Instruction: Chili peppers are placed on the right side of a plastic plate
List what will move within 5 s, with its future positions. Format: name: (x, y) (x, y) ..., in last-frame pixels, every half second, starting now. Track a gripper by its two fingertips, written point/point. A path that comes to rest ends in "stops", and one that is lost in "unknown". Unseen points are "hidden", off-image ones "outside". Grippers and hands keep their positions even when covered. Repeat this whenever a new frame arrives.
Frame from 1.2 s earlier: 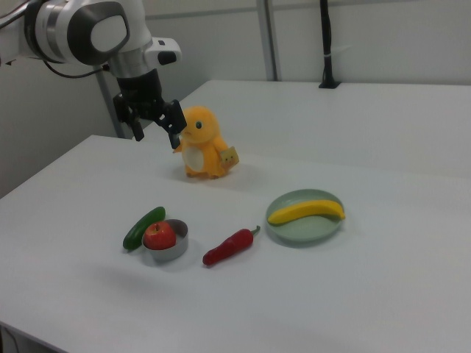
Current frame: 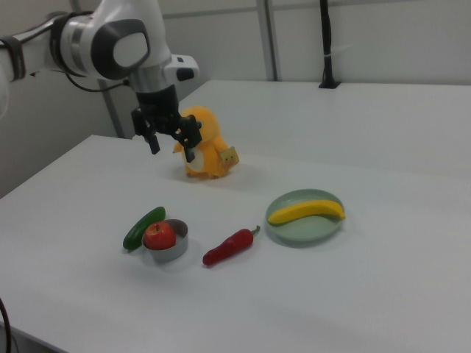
red chili pepper: (231, 246) (231, 246) (231, 246) (231, 246) (231, 246) (232, 247) (233, 249) (237, 223) (244, 195) (288, 197) (333, 199)
gripper: (190, 160)/(158, 153) (205, 180)/(173, 174) (214, 218)/(183, 209) (241, 242)/(212, 233) (251, 248)/(223, 238) (247, 251)/(228, 244) (243, 250)/(232, 247) (236, 233)/(225, 229) (253, 194)/(241, 190) (304, 183)/(289, 179) (356, 186)/(341, 184)

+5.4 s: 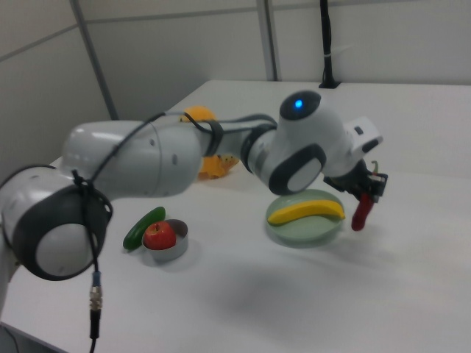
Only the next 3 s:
red chili pepper: (365, 201) (366, 210) (368, 220) (367, 222) stops
gripper: (377, 198)/(362, 197) (378, 214)/(364, 213) (380, 212)/(353, 208) (378, 178)/(342, 175) (326, 142)/(286, 137) (230, 130)/(195, 114) (170, 137)/(141, 126)

